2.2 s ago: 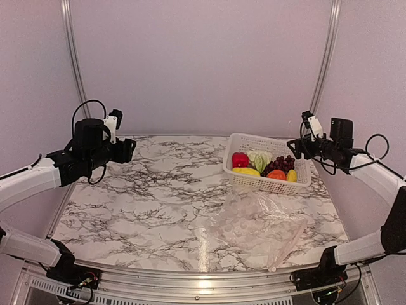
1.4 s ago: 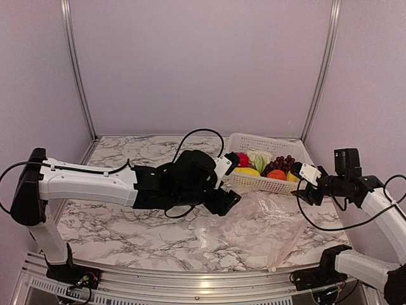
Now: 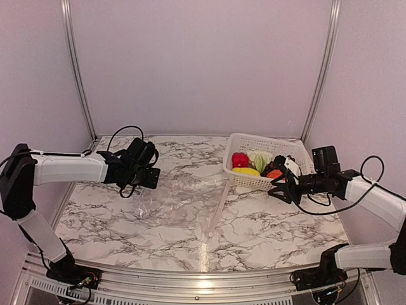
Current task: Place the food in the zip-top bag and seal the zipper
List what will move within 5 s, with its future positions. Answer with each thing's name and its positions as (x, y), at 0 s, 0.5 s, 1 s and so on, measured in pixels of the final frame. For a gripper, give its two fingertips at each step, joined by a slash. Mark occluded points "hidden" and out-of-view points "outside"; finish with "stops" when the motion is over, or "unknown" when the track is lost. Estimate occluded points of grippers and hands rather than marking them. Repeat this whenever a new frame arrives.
clear zip-top bag: (183, 203) (183, 203) (183, 203) (180, 203) (174, 202) (175, 202) (171, 197) (164, 177) (174, 173) (179, 173) (181, 173)
robot's left gripper: (139, 173)/(156, 178) (201, 153)/(221, 162) (227, 196)/(240, 206) (217, 204)/(220, 206) (208, 191)/(220, 200) (212, 200)/(226, 210) (201, 197)/(201, 197) (189, 162)/(189, 163) (197, 158)/(198, 158) (194, 160)/(209, 161) (198, 162)/(208, 163)
robot's right gripper: (269, 193)/(272, 184) (266, 183)/(271, 176) (282, 167)/(291, 162) (282, 167)/(290, 162) (279, 168)/(287, 163) (279, 168)/(286, 163) (278, 168)/(285, 164) (249, 166)/(255, 160) (207, 159)/(211, 157) (200, 161)/(200, 161) (204, 153)/(204, 153)

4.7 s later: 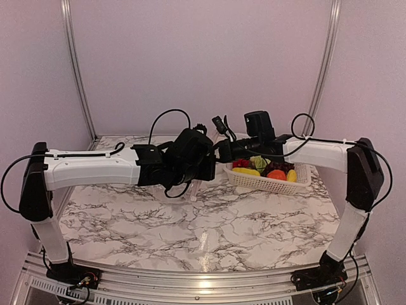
clear zip-top bag: (181, 173) (181, 173) (182, 173) (186, 171) (188, 169) (176, 171) (168, 169) (166, 173) (168, 175) stops
white cauliflower: (259, 160) (259, 160) (259, 160) (259, 160) (259, 160) (259, 160) (259, 161) (261, 169) (262, 168) (262, 164) (258, 154)
white plastic basket: (266, 165) (266, 165) (266, 165) (266, 165) (266, 165) (266, 165) (266, 165) (266, 174) stops
robot's left gripper: (196, 162)/(214, 164) (200, 162)/(205, 163) (195, 159)/(202, 160) (200, 162)/(202, 163) (183, 150)/(183, 150) (178, 158)/(178, 158) (169, 158)/(169, 158) (166, 163)/(166, 163) (170, 167)/(170, 167) (171, 168)/(171, 168) (174, 168)/(174, 168)
robot's right gripper: (202, 156)/(202, 156) (204, 153)/(204, 153) (206, 157)/(206, 157) (208, 160)/(208, 160) (227, 158)/(227, 158) (249, 153)/(253, 148) (281, 168)/(284, 165) (261, 188)/(262, 184) (260, 170)/(267, 155) (260, 173)/(266, 160) (264, 156)/(267, 151)

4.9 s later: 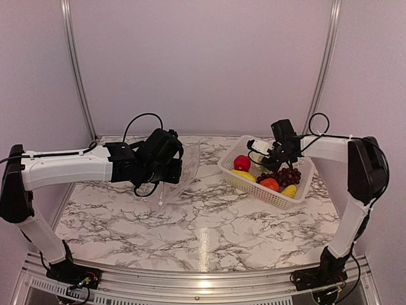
clear zip-top bag: (169, 176) (177, 172) (186, 167) (191, 162) (193, 162) (195, 163) (196, 165) (193, 167) (190, 165) (188, 160) (190, 153)
white cauliflower: (262, 157) (246, 144) (229, 138) (221, 138) (218, 142) (218, 142) (216, 143) (212, 150) (210, 160) (210, 168) (212, 162)
robot's left gripper: (173, 168)/(173, 168) (183, 164)/(183, 164) (194, 153)/(194, 153) (196, 149)/(197, 149) (199, 145)/(199, 145) (202, 145)/(202, 145) (204, 149)/(204, 149) (198, 153)/(198, 153) (196, 148)/(196, 148) (215, 149)/(215, 149) (220, 150)/(220, 150)
robot's right gripper: (263, 164)/(266, 159) (255, 128)/(257, 124) (237, 136)/(235, 137) (231, 132)/(229, 134) (226, 134)/(225, 137) (225, 139)/(225, 141) (225, 134)/(224, 138) (220, 146)/(219, 149) (220, 154)/(221, 156) (212, 161)/(213, 164) (217, 152)/(218, 158)

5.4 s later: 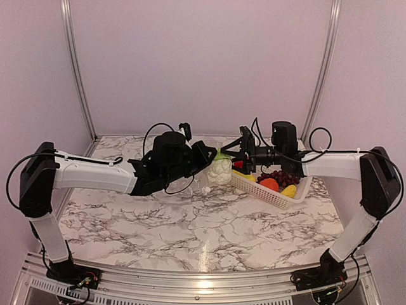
clear zip-top bag: (198, 170) (195, 184) (194, 184) (194, 180) (193, 176) (191, 176) (195, 176) (204, 179) (208, 182) (203, 182) (193, 182)
white cauliflower: (218, 168) (213, 188) (211, 188) (212, 183) (210, 178) (208, 177) (206, 180) (209, 188) (213, 193) (205, 192) (191, 190)
robot's left gripper: (215, 151)/(215, 151) (211, 167)/(211, 167) (212, 167)/(212, 167) (210, 156)/(210, 156) (209, 153)/(209, 153) (206, 154)/(206, 154) (200, 150)/(201, 150) (188, 159)/(198, 160) (180, 181)/(190, 181) (191, 171)/(191, 171) (191, 167)/(191, 167)
robot's right gripper: (221, 150)/(225, 163) (225, 141)/(230, 148) (229, 168)/(234, 168) (226, 183)/(231, 181) (220, 189)/(224, 188) (217, 185)/(218, 185) (223, 169)/(223, 169) (223, 167)/(223, 167) (224, 165)/(224, 165) (227, 163)/(227, 163) (247, 145)/(254, 146)

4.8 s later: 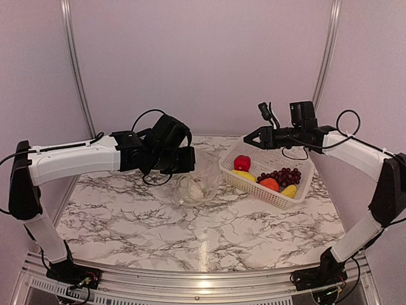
red bell pepper: (242, 164) (242, 164) (242, 164) (242, 163) (244, 156) (246, 143) (225, 145) (208, 161) (206, 160) (203, 162) (201, 173)
robot's left gripper: (191, 163)/(191, 163) (191, 169)/(192, 169) (190, 171)/(190, 171) (190, 171)/(190, 171) (189, 172)/(190, 172) (189, 172)/(189, 172) (191, 171)/(191, 171) (192, 167)/(192, 167) (191, 167)/(191, 167) (189, 164)/(189, 164) (187, 163)/(188, 163)
robot's right gripper: (244, 140)/(249, 141) (243, 160)/(253, 163) (241, 161)/(254, 167) (238, 160)/(250, 168) (243, 156)/(249, 161) (250, 136)/(256, 139) (228, 138)/(230, 137) (208, 154)/(211, 152) (205, 155)/(210, 150) (201, 160)/(208, 150) (203, 154)/(214, 141)

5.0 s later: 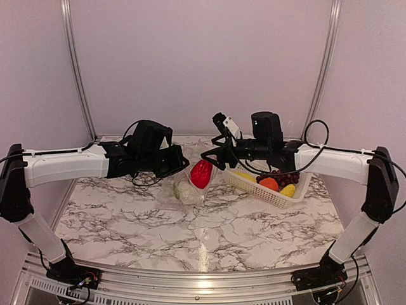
clear zip-top bag: (190, 178) (191, 178) (199, 168) (200, 165) (197, 160) (200, 163) (202, 165) stops
white cauliflower: (188, 192) (188, 192) (200, 183) (199, 181) (191, 187) (194, 189) stops
red bell pepper: (201, 173) (201, 174) (202, 164) (198, 176) (190, 176) (195, 179) (199, 180) stops
robot's left gripper: (187, 163)/(188, 163) (188, 164)/(188, 164) (187, 159)/(187, 159) (190, 149)/(190, 149) (189, 130)/(189, 130) (188, 140)/(188, 139) (191, 138)/(191, 138) (193, 139)/(193, 139) (193, 141)/(193, 141) (193, 143)/(193, 143) (194, 145)/(194, 145)
robot's right gripper: (202, 156)/(213, 142) (212, 167)/(218, 162) (213, 152)/(213, 152) (218, 140)/(218, 140) (217, 131)/(217, 131) (229, 129)/(234, 128) (262, 128)/(268, 122) (272, 163)/(276, 156) (270, 182)/(273, 170) (268, 192)/(273, 178) (269, 190)/(273, 179)

